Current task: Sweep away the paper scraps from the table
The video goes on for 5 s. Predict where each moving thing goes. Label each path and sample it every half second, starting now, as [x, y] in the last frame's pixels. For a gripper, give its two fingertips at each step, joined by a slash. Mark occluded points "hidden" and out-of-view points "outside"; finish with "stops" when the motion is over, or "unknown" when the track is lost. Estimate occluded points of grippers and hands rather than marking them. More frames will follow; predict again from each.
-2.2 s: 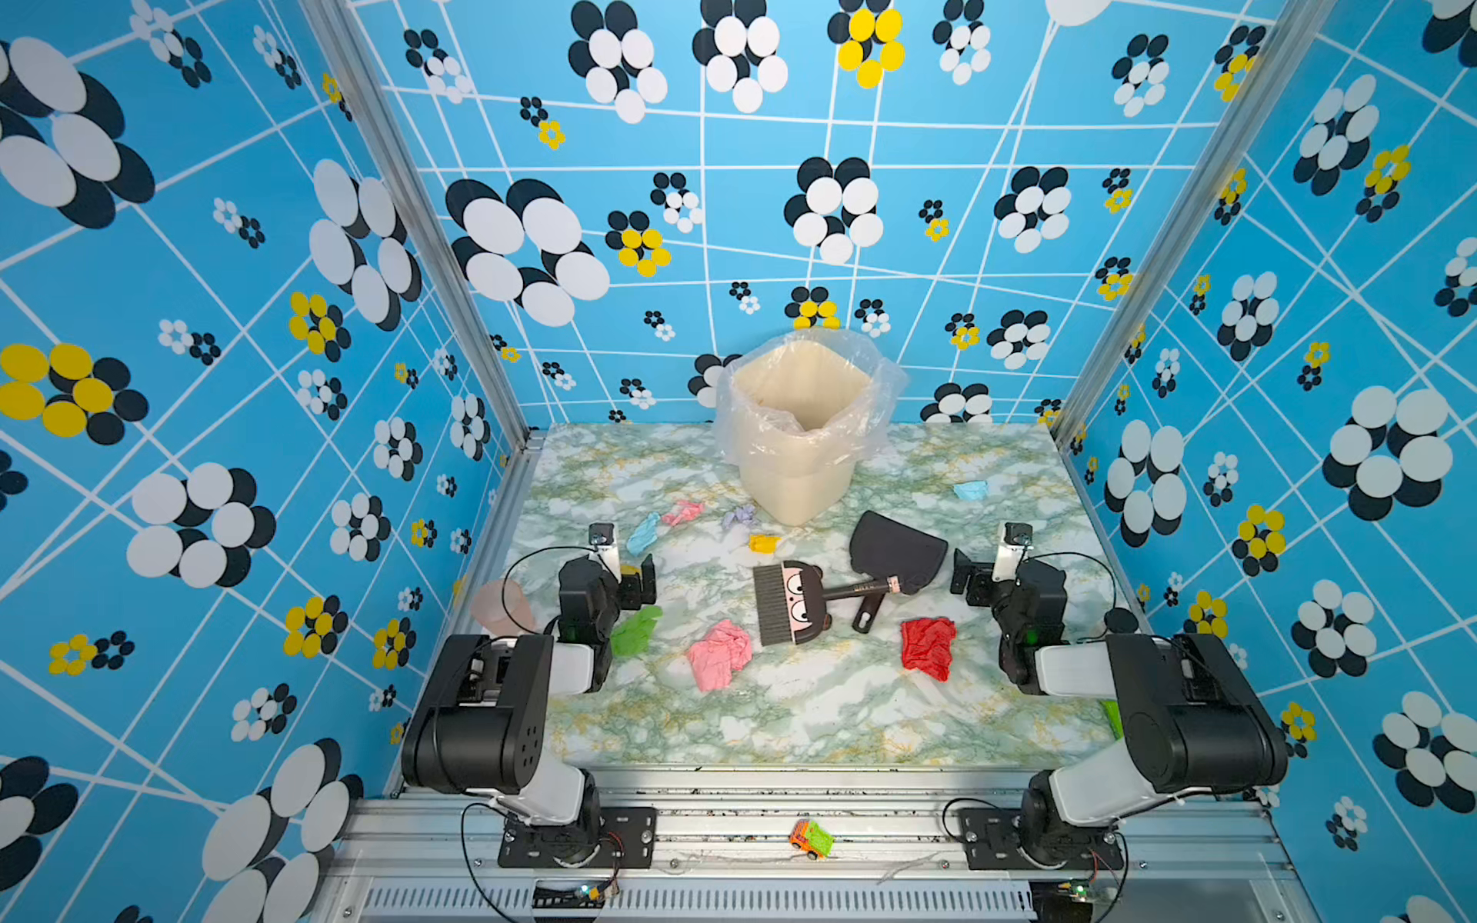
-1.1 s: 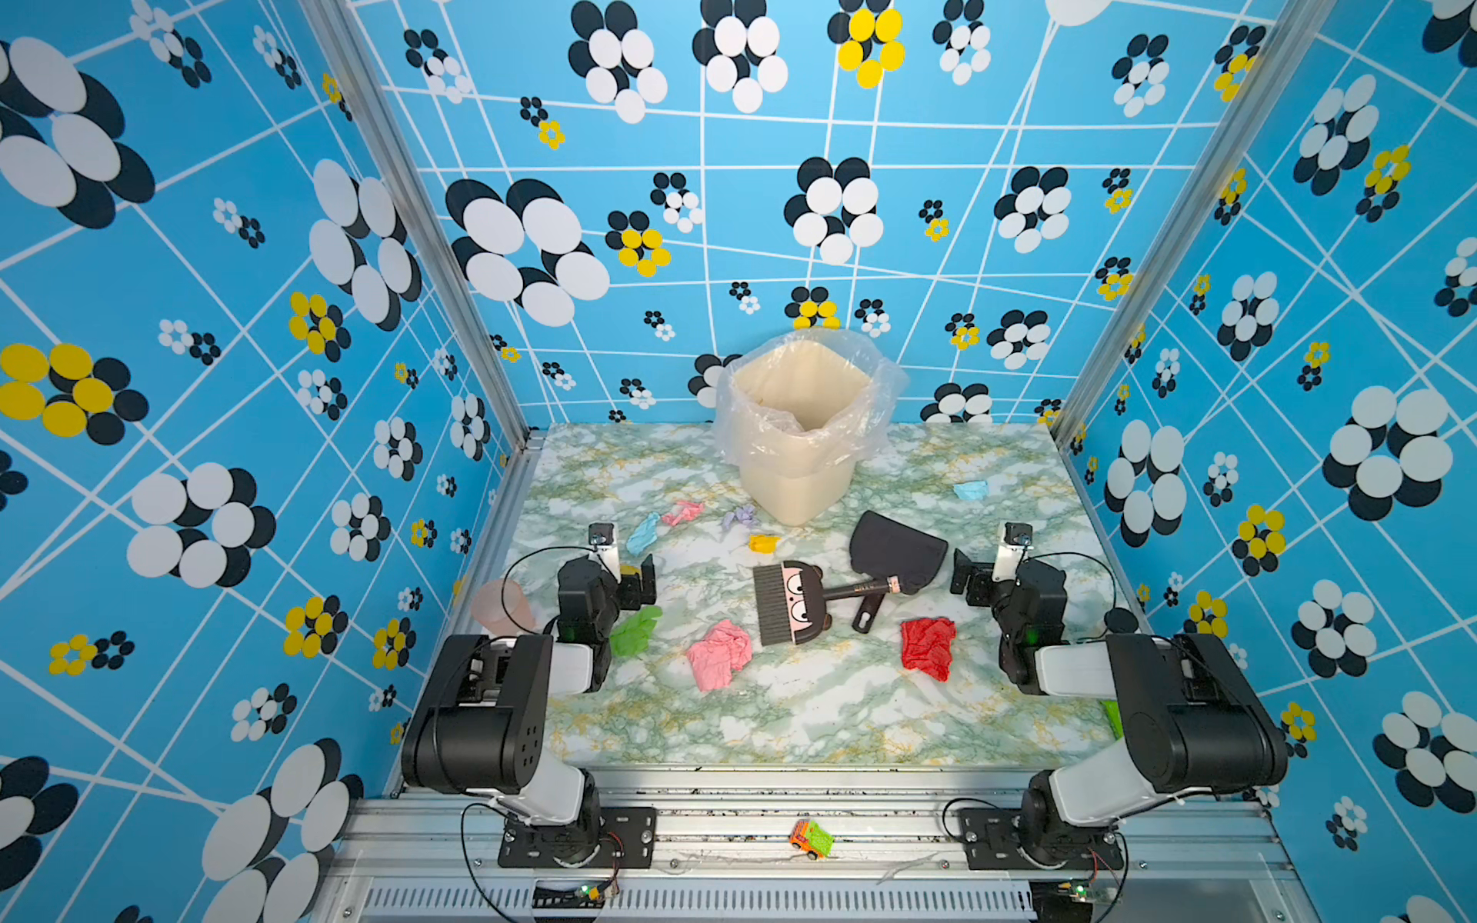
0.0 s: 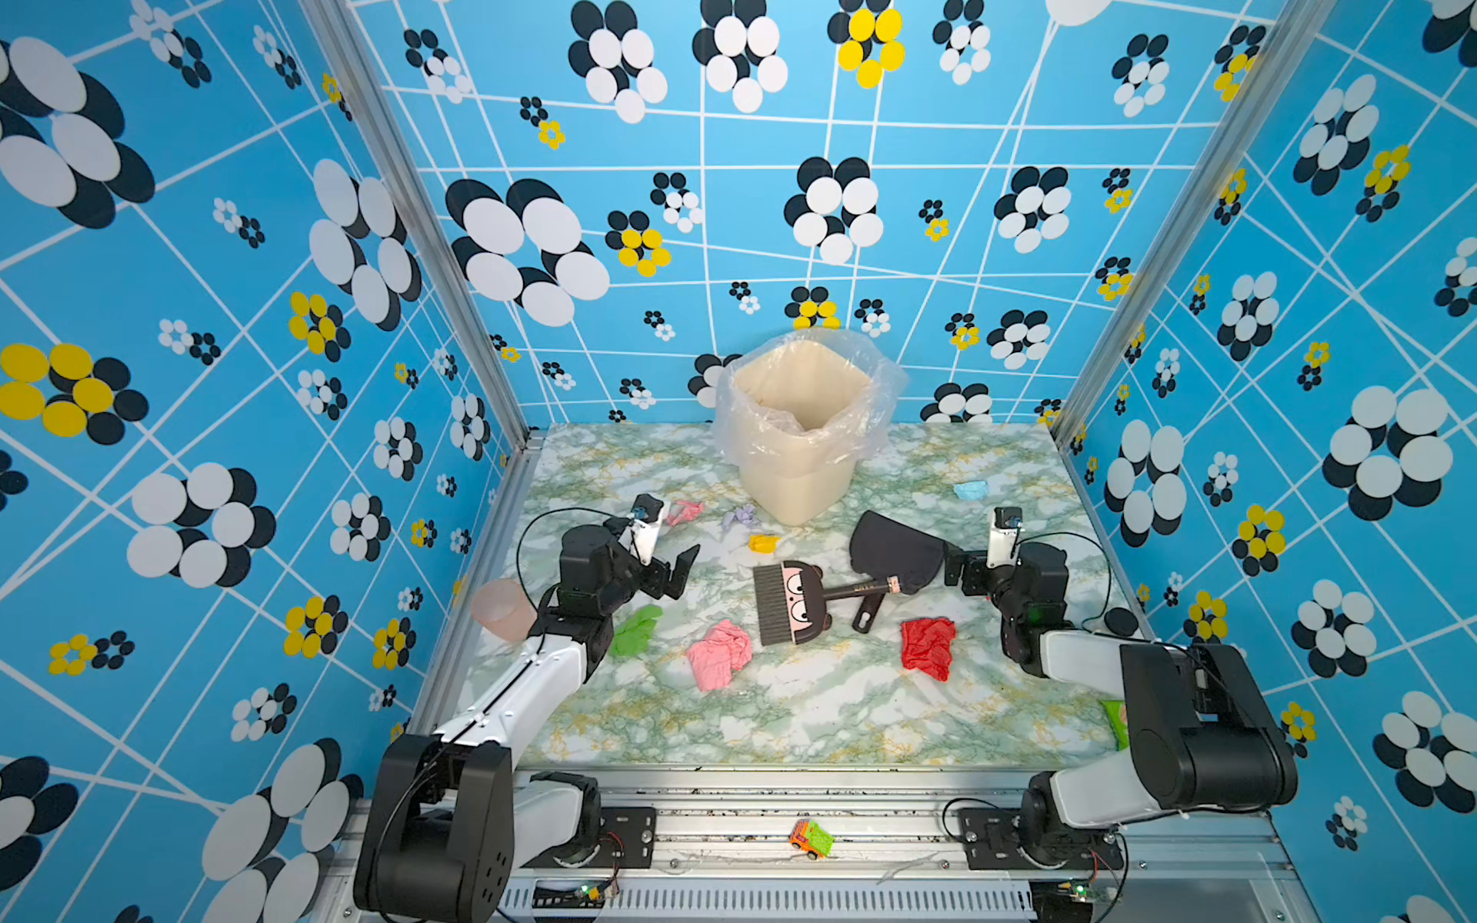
robot's left gripper: [649, 522]/[698, 549] [740, 543]/[770, 593] [814, 554]/[827, 610] [843, 563]/[847, 618] [845, 568]/[848, 615] [846, 577]/[848, 611] [844, 578]/[845, 605] [839, 582]/[840, 605] stops
robot's right gripper: [945, 544]/[999, 541] [937, 502]/[988, 488] [922, 536]/[964, 516] stops

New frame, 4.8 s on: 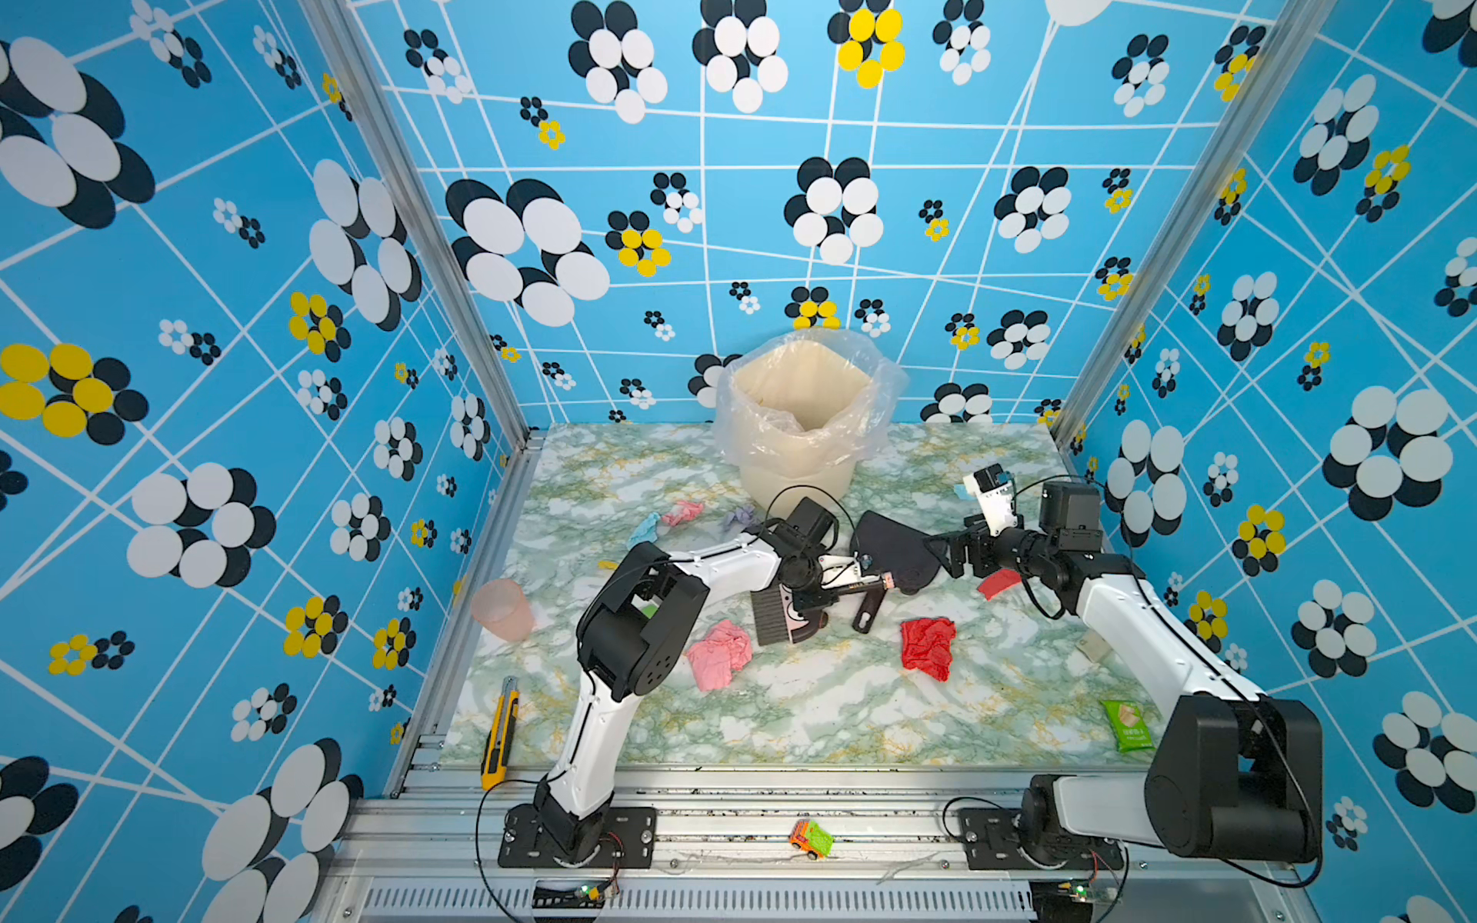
robot's right gripper: [924, 541]/[964, 523] [923, 542]/[963, 523] [917, 537]/[949, 517] [902, 554]/[919, 532] [876, 574]/[886, 553] [871, 588]/[880, 570] [869, 598]/[878, 583] stops

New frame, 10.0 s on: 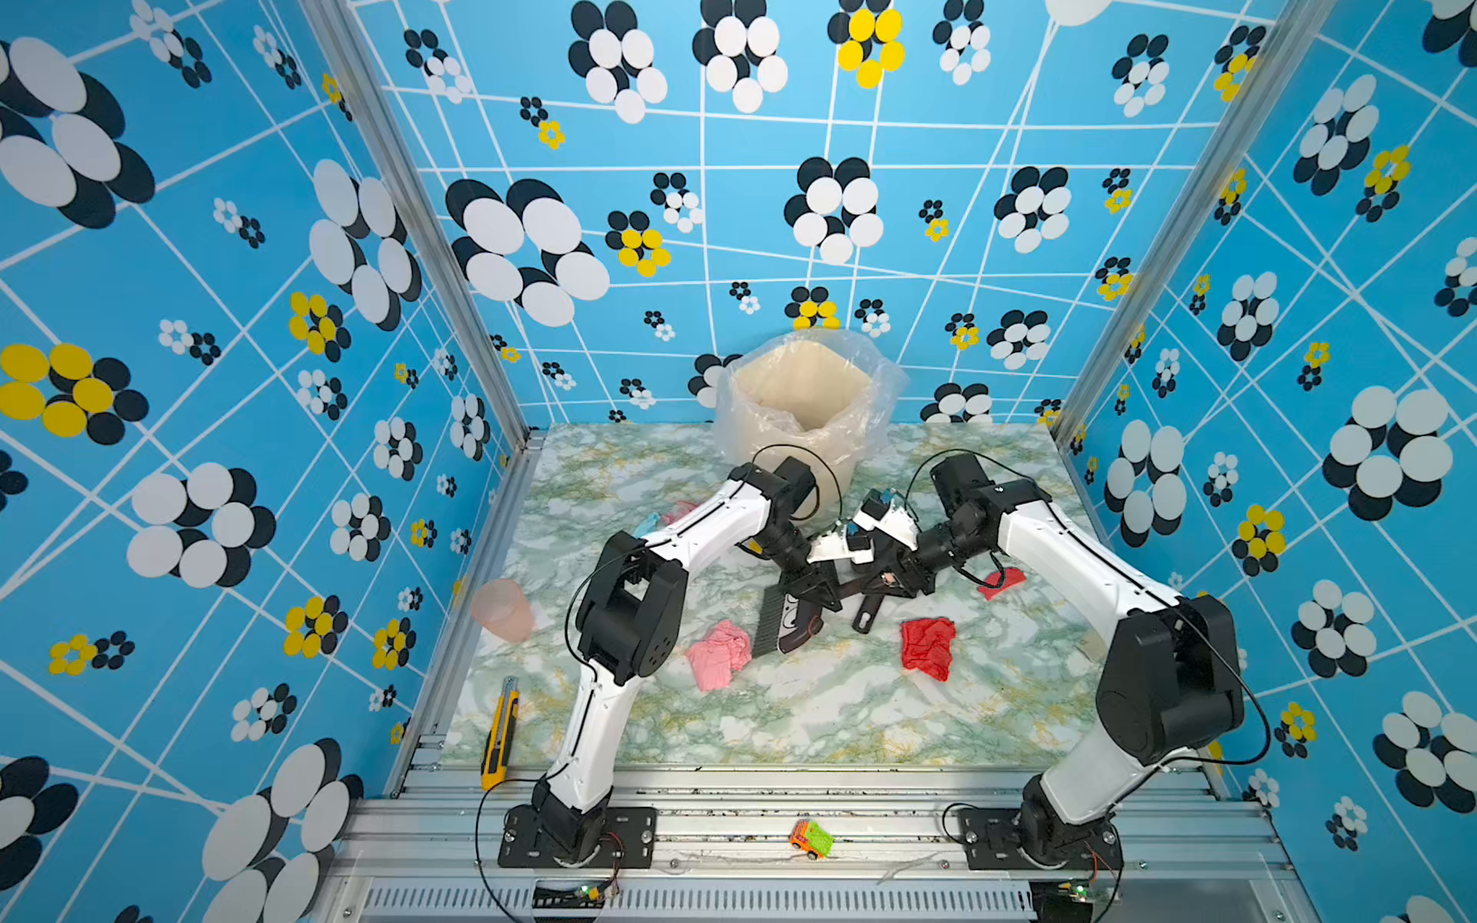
robot's left gripper: [842, 600]/[841, 608] [841, 600]/[840, 609] [841, 600]/[840, 609] [841, 601]/[840, 610] [840, 600]/[840, 609] [838, 601]/[837, 610] [837, 600]/[836, 609] [835, 600]/[834, 609] [837, 585]/[834, 626] [838, 572]/[837, 616] [817, 570]/[826, 620]

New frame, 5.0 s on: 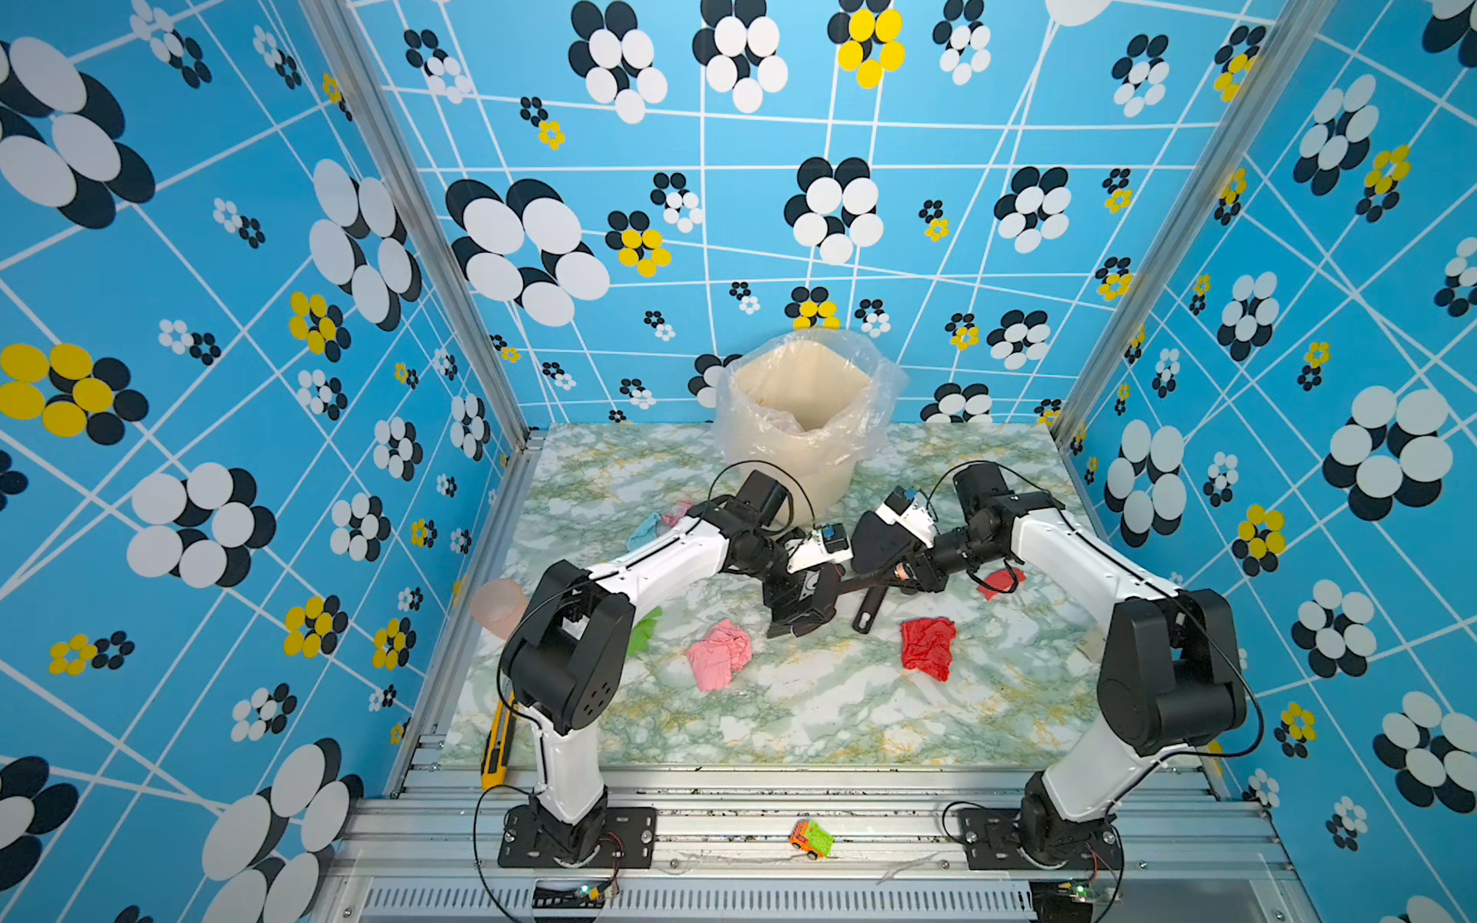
black hand brush: [815, 593] [839, 570] [856, 556] [879, 535] [921, 510] [937, 498] [944, 540] [938, 559] [927, 557] [916, 554] [937, 535]
robot's left gripper: [820, 570]/[828, 620] [803, 544]/[826, 595] [793, 536]/[827, 578] [787, 540]/[824, 579] [793, 541]/[833, 579] [781, 546]/[825, 580] [800, 578]/[841, 616] [805, 586]/[845, 625] [808, 587]/[847, 627] [811, 587]/[845, 630] [823, 565]/[855, 607]
robot's right gripper: [878, 577]/[878, 577] [888, 552]/[888, 552] [910, 542]/[910, 542] [920, 527]/[920, 527] [957, 506]/[957, 506] [971, 499]/[971, 499] [981, 528]/[981, 528] [972, 563]/[972, 563] [938, 558]/[938, 558] [943, 545]/[943, 545] [993, 526]/[993, 526]

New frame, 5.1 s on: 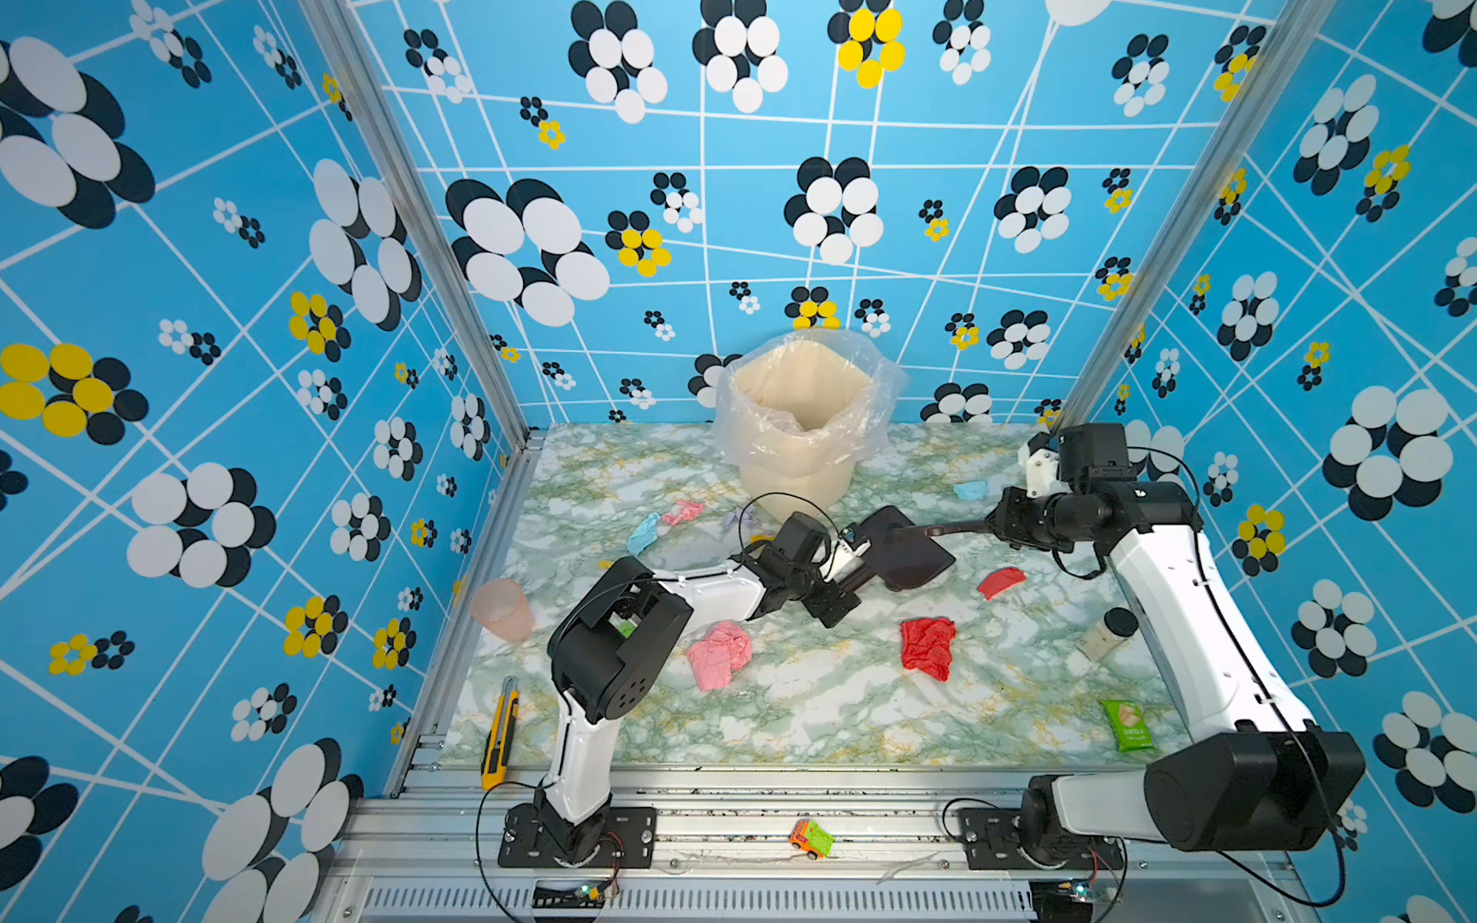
black hand brush: [942, 531] [945, 524] [957, 518] [968, 514] [970, 513] [971, 512] [972, 514] [971, 517] [968, 514] [962, 500] [960, 489]
black dustpan: [893, 554] [893, 554] [893, 554] [893, 554] [894, 554] [895, 554] [900, 556] [900, 557] [895, 561] [871, 575] [854, 588]
robot's left gripper: [827, 561]/[859, 603] [839, 552]/[873, 590] [834, 562]/[869, 598] [834, 565]/[868, 601] [840, 567]/[866, 598] [845, 573]/[862, 594] [850, 578]/[859, 590] [851, 577]/[861, 588] [845, 584]/[855, 594] [819, 596]/[830, 607] [788, 620]/[800, 632]
robot's right gripper: [993, 524]/[993, 524] [1000, 521]/[1000, 521] [1010, 517]/[1010, 517] [1016, 520]/[1016, 520] [1021, 519]/[1021, 519] [1021, 519]/[1021, 519] [1021, 519]/[1021, 519] [1019, 522]/[1019, 522] [1017, 521]/[1017, 521] [1015, 509]/[1015, 509] [1010, 499]/[1010, 499]

